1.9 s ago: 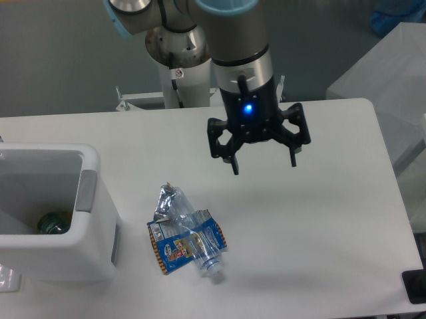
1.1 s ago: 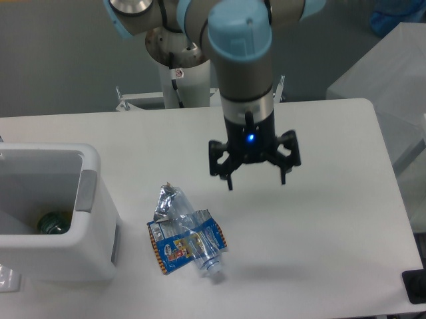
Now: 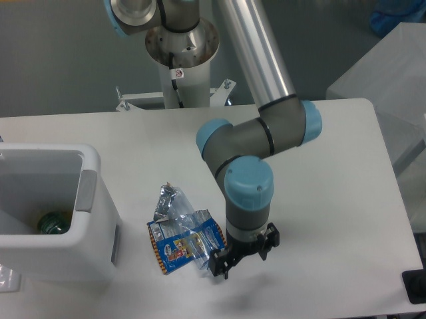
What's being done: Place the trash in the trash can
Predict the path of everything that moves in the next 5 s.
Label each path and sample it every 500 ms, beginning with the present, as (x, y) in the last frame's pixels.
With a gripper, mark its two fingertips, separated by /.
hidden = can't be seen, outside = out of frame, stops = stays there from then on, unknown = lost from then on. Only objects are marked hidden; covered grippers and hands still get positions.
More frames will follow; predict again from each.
clear plastic bottle: (190, 229) (190, 229) (190, 229) (190, 229) (191, 229) (191, 227) (192, 223) (193, 218) (177, 210) (135, 198) (25, 183)
gripper: (261, 261)/(227, 278) (252, 269)/(218, 288) (245, 269)/(212, 286) (240, 270)/(211, 284) (233, 270)/(213, 280) (227, 272)/(214, 278) (229, 276)/(216, 282) (242, 270)/(224, 276) (231, 255)/(209, 256) (176, 222)/(145, 218) (14, 222)/outside

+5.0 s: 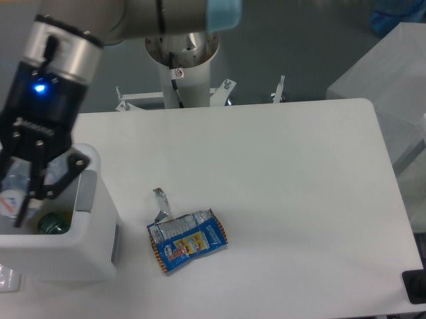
clear plastic bottle: (25, 183) (57, 203) (63, 209) (67, 213) stops
blue snack wrapper: (186, 239) (186, 239) (186, 239) (186, 239) (186, 239) (186, 239) (186, 239) (186, 239) (186, 239) (182, 236) (201, 252)
gripper: (14, 222)/outside (8, 227)/outside (103, 228)/(43, 216) (226, 214)/(184, 218) (250, 220)/(215, 227) (252, 228)/(219, 233) (246, 231)/(213, 235) (235, 233)/(204, 236) (228, 235)/(205, 237) (219, 236)/(214, 236) (220, 238)/(220, 238)

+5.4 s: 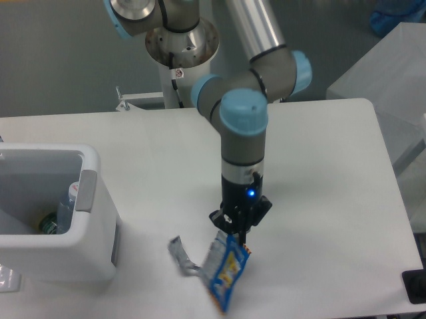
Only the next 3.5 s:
blue snack wrapper: (221, 269) (168, 242) (114, 215) (61, 188) (38, 179) (31, 185) (40, 209) (39, 219)
gripper: (243, 242)/(242, 243) (232, 213)/(231, 213) (186, 147)/(184, 147) (97, 111)/(94, 110) (37, 133)/(35, 132) (44, 145)/(42, 144) (67, 151)/(25, 127) (138, 173)/(88, 159)

